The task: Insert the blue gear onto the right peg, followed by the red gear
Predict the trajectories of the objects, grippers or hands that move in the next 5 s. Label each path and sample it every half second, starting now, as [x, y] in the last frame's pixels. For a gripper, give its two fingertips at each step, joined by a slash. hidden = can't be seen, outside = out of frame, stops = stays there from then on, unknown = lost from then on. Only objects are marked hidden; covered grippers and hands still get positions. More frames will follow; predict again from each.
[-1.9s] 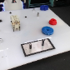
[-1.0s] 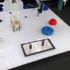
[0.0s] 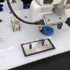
blue gear: [48, 31] [48, 31] [48, 31] [49, 30] [53, 29] [56, 27] [59, 28] [53, 33] [46, 39] [45, 39] [45, 39]
robot gripper: [43, 32]/[59, 29] [42, 33]/[58, 30] [42, 34]/[57, 30] [43, 34]/[58, 30] [47, 32]/[60, 29] [50, 31]/[62, 27] [52, 32]/[65, 29] [46, 37]/[60, 34] [39, 42]/[53, 39] [38, 42]/[52, 40] [38, 43]/[51, 40]

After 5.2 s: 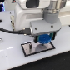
blue gear: [45, 39] [44, 39] [44, 39] [45, 40] [46, 40] [46, 40] [45, 40] [46, 38] [45, 39] [44, 41] [44, 43]
robot gripper: [38, 43]/[51, 40] [38, 43]/[51, 40] [38, 43]/[51, 40] [38, 43]/[52, 40] [39, 43]/[53, 40] [39, 43]/[53, 40] [39, 44]/[52, 41] [39, 41]/[53, 38] [38, 43]/[52, 40] [38, 45]/[51, 42] [37, 47]/[51, 44]

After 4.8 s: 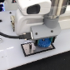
blue gear: [44, 42] [44, 45] [43, 45] stops
red gear: hidden hidden hidden [53, 22] [53, 22] [53, 22] [53, 22] [53, 22] [53, 22] [53, 22] [56, 21]
robot gripper: [37, 45]/[51, 43] [37, 48]/[51, 45] [36, 45]/[53, 42] [35, 38]/[55, 34] [37, 29]/[56, 25] [43, 23]/[59, 20] [49, 20]/[63, 18] [50, 22]/[63, 20] [48, 25]/[61, 23] [48, 24]/[60, 23] [52, 23]/[59, 21]

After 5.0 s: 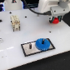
red gear: [56, 21] [58, 18] [59, 16] [58, 17] [56, 22] [54, 29] [50, 36] [47, 39] [46, 39] [46, 39] [45, 39]
robot gripper: [52, 23]/[59, 21] [54, 20]/[62, 18] [54, 18]/[63, 16] [53, 20]/[63, 17] [51, 26]/[61, 23] [49, 33]/[59, 30] [45, 39]/[55, 37] [42, 42]/[52, 40] [41, 43]/[51, 40] [41, 43]/[51, 40] [40, 43]/[51, 40]

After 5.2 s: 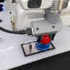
red gear: [46, 39] [46, 38] [45, 39] [45, 39] [45, 39] [45, 39] [45, 39] [45, 39] [46, 38] [45, 39] [44, 41]
robot gripper: [41, 43]/[51, 40] [41, 41]/[51, 39] [40, 42]/[50, 40] [40, 42]/[51, 40] [40, 42]/[51, 40] [40, 42]/[51, 40] [40, 42]/[50, 40] [40, 42]/[51, 40] [41, 41]/[51, 39] [40, 42]/[50, 40] [40, 44]/[50, 42]

